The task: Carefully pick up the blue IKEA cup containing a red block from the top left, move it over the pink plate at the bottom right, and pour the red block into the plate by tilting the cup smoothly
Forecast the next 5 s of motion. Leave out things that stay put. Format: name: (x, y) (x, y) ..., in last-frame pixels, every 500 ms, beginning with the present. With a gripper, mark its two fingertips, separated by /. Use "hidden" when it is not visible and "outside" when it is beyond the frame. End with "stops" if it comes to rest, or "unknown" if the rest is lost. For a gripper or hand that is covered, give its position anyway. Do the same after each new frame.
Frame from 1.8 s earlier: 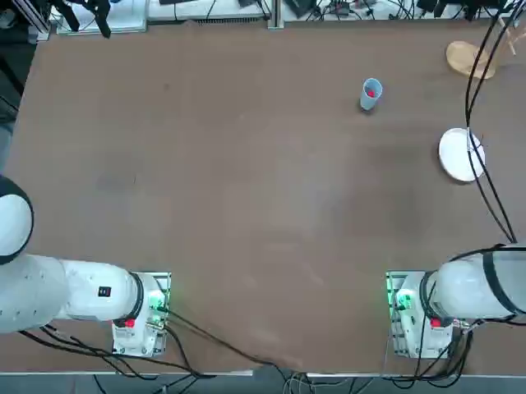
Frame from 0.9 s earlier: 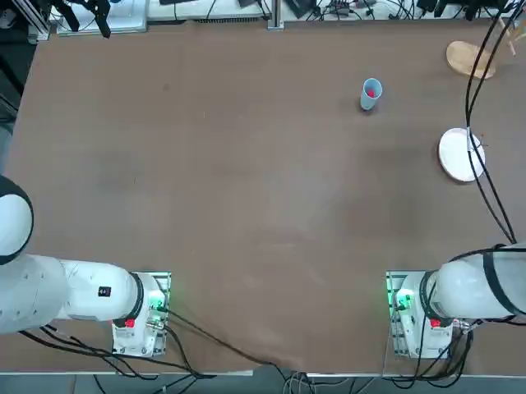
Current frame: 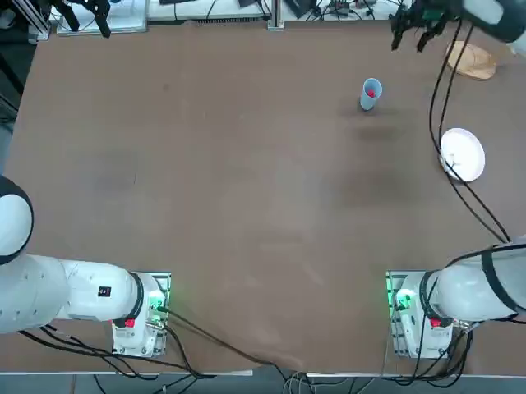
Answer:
right gripper: (394, 48)/(419, 51) (380, 66)/(404, 68) (367, 74)/(389, 76) (359, 81)/(380, 82) (357, 85)/(378, 85) (355, 90)/(375, 89) (353, 92)/(374, 92) (353, 94)/(373, 93) (354, 95)/(372, 94) stops

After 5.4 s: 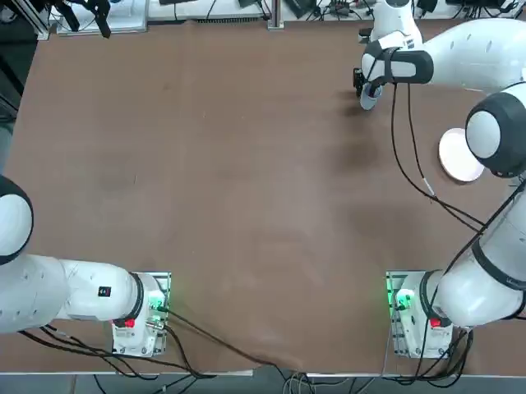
light blue cup: (371, 94) (371, 94) (371, 94) (376, 97) (383, 96) (397, 85) (423, 80) (434, 91) (444, 105) (449, 121) (450, 131)
red block: (370, 94) (370, 94) (371, 95) (376, 97) (383, 94) (389, 85) hidden hidden hidden hidden hidden
right gripper: (358, 97)/(371, 94) (359, 97)/(370, 95) (362, 96)/(368, 95) (367, 96)/(370, 95) (373, 93)/(377, 92) (387, 80)/(391, 79) (413, 74)/(416, 73) (426, 83)/(429, 83) (438, 96)/(441, 96) (446, 110)/(448, 111) (450, 118)/(453, 119)

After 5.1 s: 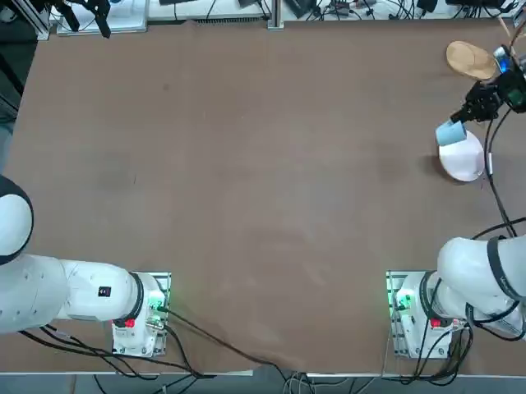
light blue cup: (450, 133) (457, 136) (462, 138) (464, 138) (465, 139) (463, 143) (463, 145) (466, 145) (468, 142) (470, 140) (473, 140)
right gripper: (451, 120)/(454, 121) (460, 122)/(462, 125) (467, 127)/(469, 129) (472, 128)/(473, 131) (474, 129)/(475, 132) (473, 133)/(474, 136) (474, 136)/(474, 139) (477, 136)/(478, 138) (480, 133)/(481, 135) (482, 131)/(483, 134) (485, 131)/(485, 134)

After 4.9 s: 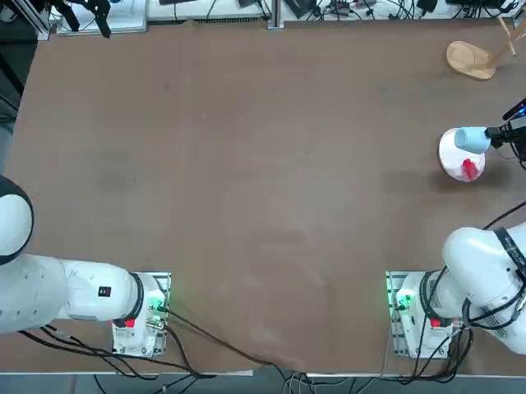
light blue cup: (473, 140) (473, 140) (466, 125) (450, 102) (433, 91) (418, 92) (402, 92) (392, 97) (385, 104) (377, 111) (375, 113)
right gripper: (485, 131)/(485, 134) (486, 131)/(486, 134) (478, 117)/(479, 119) (456, 94)/(458, 96) (436, 82)/(438, 84) (416, 81)/(418, 82) (396, 80)/(399, 81) (385, 86)/(389, 87) (377, 94)/(381, 95) (369, 101)/(373, 103) (366, 103)/(371, 105)

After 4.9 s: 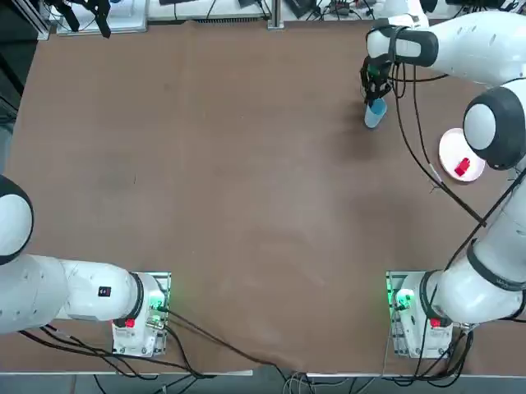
right gripper: (366, 103)/(371, 105) (365, 101)/(373, 106) (366, 93)/(376, 99) (367, 70)/(382, 80) (374, 53)/(394, 62) (388, 43)/(411, 47) (415, 35)/(440, 34) (433, 21)/(462, 23) (437, 15)/(467, 19) (447, 10)/(478, 16) (450, 20)/(482, 24)

